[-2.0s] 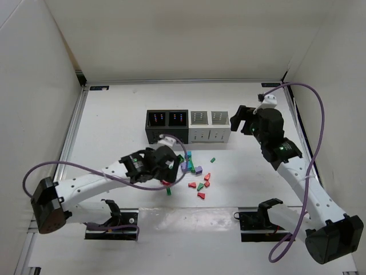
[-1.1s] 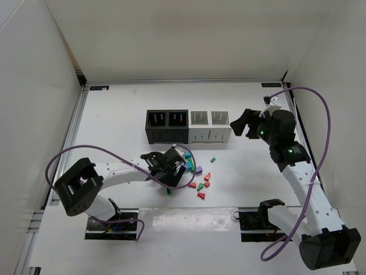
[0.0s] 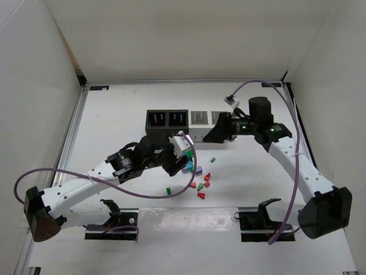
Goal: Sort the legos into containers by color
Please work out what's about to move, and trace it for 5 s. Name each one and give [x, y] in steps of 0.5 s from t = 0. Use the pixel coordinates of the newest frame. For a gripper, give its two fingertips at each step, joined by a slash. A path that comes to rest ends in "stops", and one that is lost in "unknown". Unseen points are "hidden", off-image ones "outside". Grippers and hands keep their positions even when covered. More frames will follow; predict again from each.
small green lego: [189, 154] [193, 154] [194, 154] [205, 139] [216, 124] [221, 120] hidden hidden hidden hidden hidden
large teal lego: [185, 156] [190, 157] [191, 157] [188, 155] [188, 153] [189, 151] [192, 153] [193, 154] [193, 153] [202, 137] [203, 126]
robot's left gripper: [178, 151]/[186, 165] [181, 149]/[188, 164] [182, 147]/[188, 162] [178, 146]/[185, 161] [176, 145]/[185, 159] [179, 143]/[187, 157] [183, 144]/[189, 159] [184, 144]/[190, 160] [183, 143]/[189, 158] [179, 142]/[187, 157] [170, 134]/[181, 145]
robot's right gripper: [203, 139]/[210, 137] [191, 148]/[198, 145] [191, 149]/[194, 148] [207, 134]/[210, 134] [214, 117]/[219, 117] [214, 119]/[230, 118] [206, 128]/[219, 125] [188, 145]/[196, 140] [187, 144]/[190, 142] [204, 128]/[207, 127] [197, 114]/[202, 113]

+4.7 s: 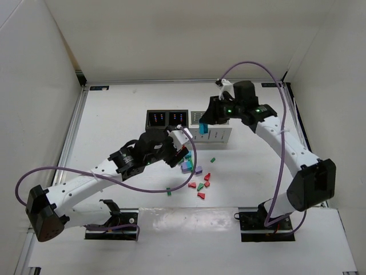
large teal lego: [204, 128] [203, 124] [203, 120] hidden hidden hidden hidden hidden [198, 123] stops
large red lego: [184, 147] hidden hidden hidden hidden hidden hidden hidden [175, 124] stops
robot's left gripper: [176, 140]/[185, 154] [166, 131]/[179, 140] [159, 122]/[175, 126] [159, 118]/[174, 118] [163, 118]/[177, 118] [165, 118]/[183, 119] [164, 117]/[183, 119] [174, 148]/[188, 159] [188, 160]/[196, 172] [186, 165]/[192, 174] [184, 164]/[190, 172]
robot's right gripper: [200, 120]/[204, 119] [200, 106]/[206, 105] [199, 112]/[205, 110] [198, 113]/[215, 111] [219, 111]/[237, 111] [221, 120]/[239, 121] [223, 121]/[241, 122] [225, 127]/[243, 127] [228, 130]/[244, 131] stops

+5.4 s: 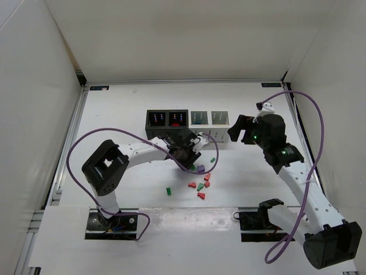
long green lego: [192, 165] [194, 148] [196, 148] [197, 148] [198, 146] [200, 142] [209, 130] [220, 118] [221, 118] [219, 121] hidden
small teal lego: hidden hidden hidden hidden hidden hidden [192, 148] hidden hidden hidden [192, 137]
robot's left gripper: [185, 163]/[189, 168] [187, 145]/[191, 152] [190, 145]/[193, 153] [190, 143]/[193, 151] [190, 142]/[193, 150] [188, 143]/[191, 151] [184, 141]/[188, 148] [178, 135]/[184, 140] [178, 134]/[184, 139] [180, 134]/[186, 138] [191, 137]/[195, 144]
robot's right gripper: [229, 130]/[246, 131] [213, 135]/[225, 132] [194, 141]/[201, 138] [191, 142]/[196, 140] [191, 142]/[193, 141] [196, 137]/[199, 136] [206, 125]/[210, 125] [218, 113]/[224, 113] [218, 110]/[224, 110] [213, 112]/[226, 111] [198, 125]/[205, 124]

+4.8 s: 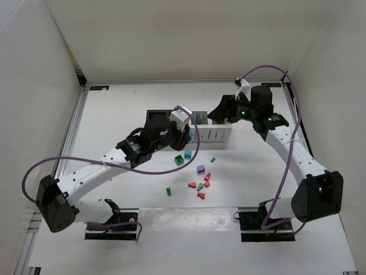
small teal lego: [190, 135] [194, 141] [196, 142] hidden hidden hidden hidden [206, 125] [202, 118] [198, 121] [196, 123]
robot's left gripper: [185, 133]/[191, 138] [190, 138]/[193, 146] [189, 138]/[193, 146] [189, 136]/[194, 146] [187, 134]/[194, 147] [189, 137]/[193, 146] [182, 136]/[187, 143] [170, 129]/[176, 135] [161, 122]/[167, 127] [162, 120]/[169, 123] [157, 117]/[165, 119]
robot's right gripper: [207, 116]/[218, 114] [192, 136]/[197, 134] [189, 140]/[193, 139] [190, 141]/[192, 141] [192, 140]/[194, 139] [191, 140]/[192, 140] [206, 130]/[208, 130] [208, 127]/[211, 127] [202, 119]/[207, 118] [202, 121]/[209, 120] [200, 121]/[210, 119]

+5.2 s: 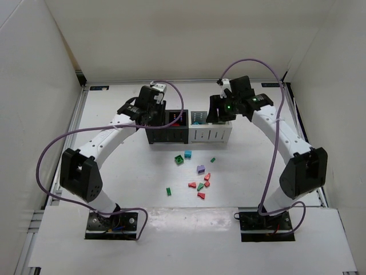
rounded purple lego: hidden hidden [149, 144] [139, 156] [136, 156] stops
robot's left gripper: [156, 120]/[163, 121] [153, 123]/[163, 125] [153, 121]/[164, 123] [137, 147]/[154, 146] [131, 157]/[147, 151] [128, 159]/[143, 152] [130, 155]/[140, 146] [130, 157]/[138, 148] [129, 158]/[136, 151] [128, 156]/[134, 152] [132, 147]/[138, 143]
robot's right gripper: [207, 121]/[217, 119] [210, 123]/[221, 122] [214, 125]/[225, 124] [212, 128]/[224, 126] [213, 128]/[225, 127] [212, 130]/[224, 128] [211, 130]/[222, 129] [212, 131]/[223, 129] [214, 130]/[225, 129] stops

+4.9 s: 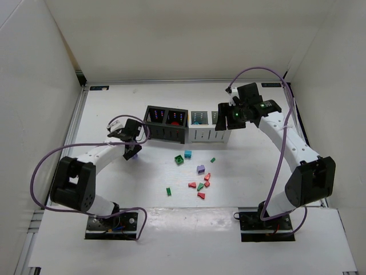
robot's left gripper: [130, 155]/[135, 151] [139, 114]/[146, 111] [143, 115]/[156, 110] [129, 116]/[138, 111] [134, 124]/[140, 120] [139, 128]/[145, 125] [125, 131]/[140, 122] [128, 150]/[146, 142] [126, 156]/[144, 148] stops
robot's right gripper: [216, 129]/[227, 128] [217, 127]/[228, 126] [220, 125]/[231, 125] [219, 126]/[230, 125] [220, 126]/[231, 125] [220, 127]/[231, 127] [218, 131]/[230, 129] [200, 155]/[213, 148] [196, 172]/[208, 164] [198, 174]/[207, 168] [197, 171]/[202, 168]

